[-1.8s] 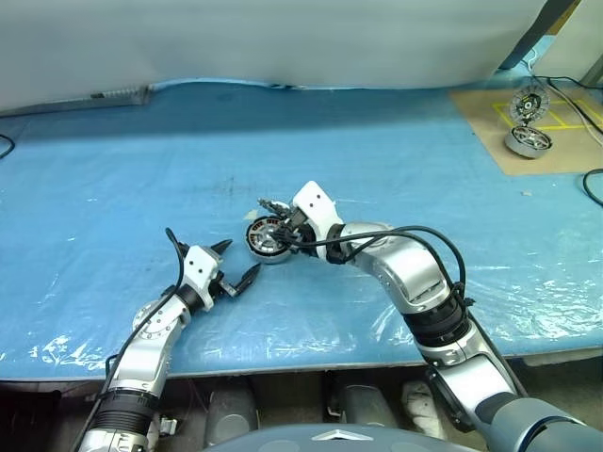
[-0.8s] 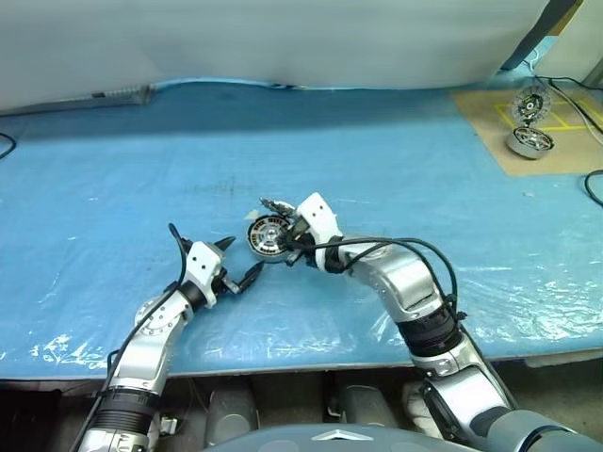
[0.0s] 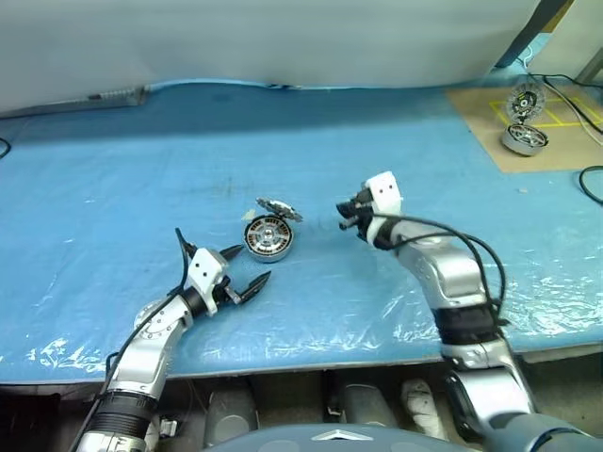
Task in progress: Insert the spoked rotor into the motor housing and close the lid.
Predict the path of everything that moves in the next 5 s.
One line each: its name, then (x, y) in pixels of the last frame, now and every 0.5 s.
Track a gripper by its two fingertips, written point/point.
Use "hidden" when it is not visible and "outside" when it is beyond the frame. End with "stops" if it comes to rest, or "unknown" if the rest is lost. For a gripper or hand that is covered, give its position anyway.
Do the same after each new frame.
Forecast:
round grey motor lid: (280, 209) (285, 208) (276, 223) (272, 233) stops
left gripper: (244, 246)/(271, 271) (247, 237)/(275, 263) (246, 231)/(275, 256) (239, 234)/(268, 259) (230, 247)/(258, 271) (229, 249)/(256, 274) (229, 249)/(256, 273) (233, 246)/(262, 270) (235, 240)/(264, 261) (229, 219)/(249, 231) (241, 211)/(249, 216)
right gripper: (336, 206)/(341, 203) (287, 195)/(292, 193) (273, 212)/(277, 210) (266, 219)/(273, 215) (265, 221)/(283, 210) (259, 234)/(285, 219) (260, 238)/(284, 223) stops

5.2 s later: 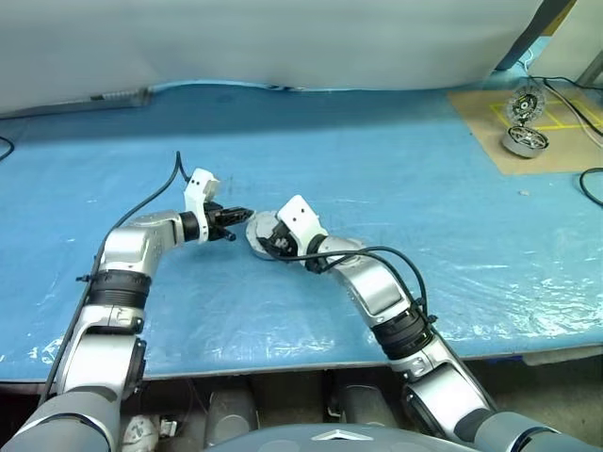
round metal motor housing: (269, 237) (269, 237) (273, 238) (279, 239) (283, 239) (283, 239) (283, 239) (284, 239) (286, 237) (294, 213) (302, 189)
round grey motor lid: (269, 233) (269, 233) (273, 234) (279, 234) (283, 234) (283, 234) (283, 234) (284, 234) (286, 232) (295, 208) (303, 184)
left gripper: (251, 211)/(253, 214) (254, 221)/(255, 225) (257, 226)/(257, 231) (263, 227)/(262, 233) (267, 227)/(265, 232) (268, 226)/(265, 232) (268, 226)/(265, 232) (268, 227)/(264, 233) (269, 226)/(266, 233) (277, 203)/(274, 220) (284, 180)/(283, 208)
right gripper: (257, 237)/(280, 224) (256, 236)/(280, 224) (259, 238)/(282, 225) (265, 241)/(292, 227) (286, 236)/(306, 232) (292, 231)/(298, 238) (285, 231)/(292, 239) (293, 233)/(298, 242) (301, 232)/(305, 243) (309, 210)/(312, 223) (318, 187)/(319, 202)

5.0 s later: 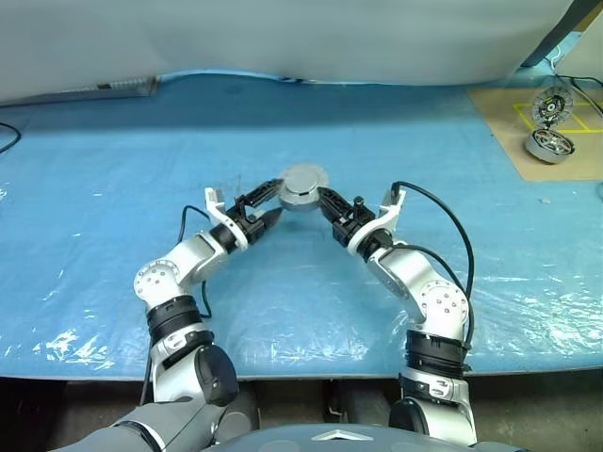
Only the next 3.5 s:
round metal motor housing: (302, 189) (292, 191) (282, 192) (272, 191) (272, 180) (279, 179) (265, 185) (262, 187)
round grey motor lid: (303, 184) (293, 185) (283, 186) (273, 185) (273, 175) (279, 175) (266, 180) (262, 183)
left gripper: (284, 180)/(283, 208) (280, 178)/(281, 211) (274, 174)/(275, 210) (266, 175)/(265, 202) (269, 166)/(265, 187) (277, 165)/(272, 185) (259, 182)/(252, 198) (250, 214)/(245, 220)
right gripper: (318, 187)/(319, 202) (308, 188)/(312, 204) (310, 198)/(321, 212) (329, 220)/(355, 224) (349, 238)/(389, 235) stops

